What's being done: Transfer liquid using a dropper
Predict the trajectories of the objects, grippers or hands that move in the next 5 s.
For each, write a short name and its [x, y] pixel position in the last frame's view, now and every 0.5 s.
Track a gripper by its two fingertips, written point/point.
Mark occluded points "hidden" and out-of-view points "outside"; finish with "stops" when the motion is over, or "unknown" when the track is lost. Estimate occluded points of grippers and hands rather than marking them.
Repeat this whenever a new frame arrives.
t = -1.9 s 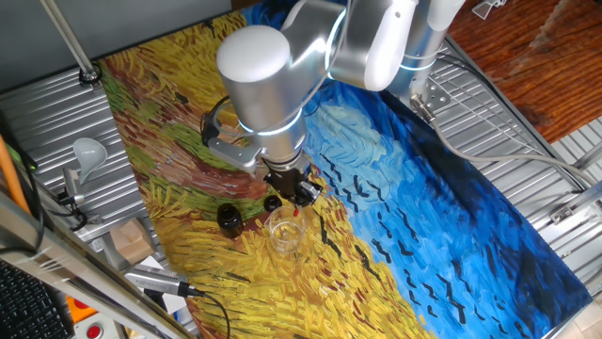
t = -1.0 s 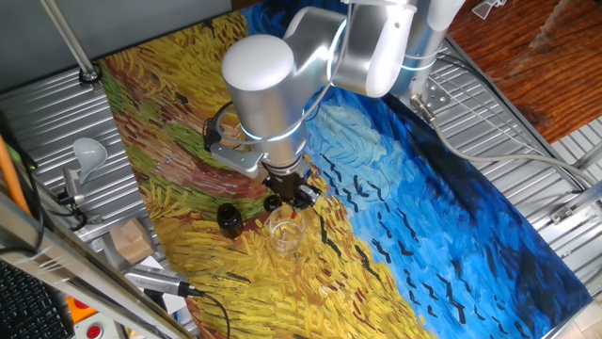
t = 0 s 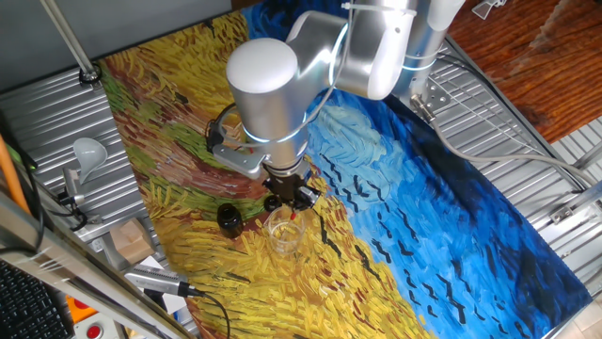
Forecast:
gripper: [297, 210]/[296, 209] [297, 210]/[295, 209] [301, 210]/[293, 206] [298, 197]/[291, 194] [293, 187]/[293, 187] [291, 185]/[291, 185] [268, 167]/[268, 167] [263, 162]/[263, 162] [251, 150]/[251, 150] [229, 131]/[229, 131] [230, 131]/[230, 131]

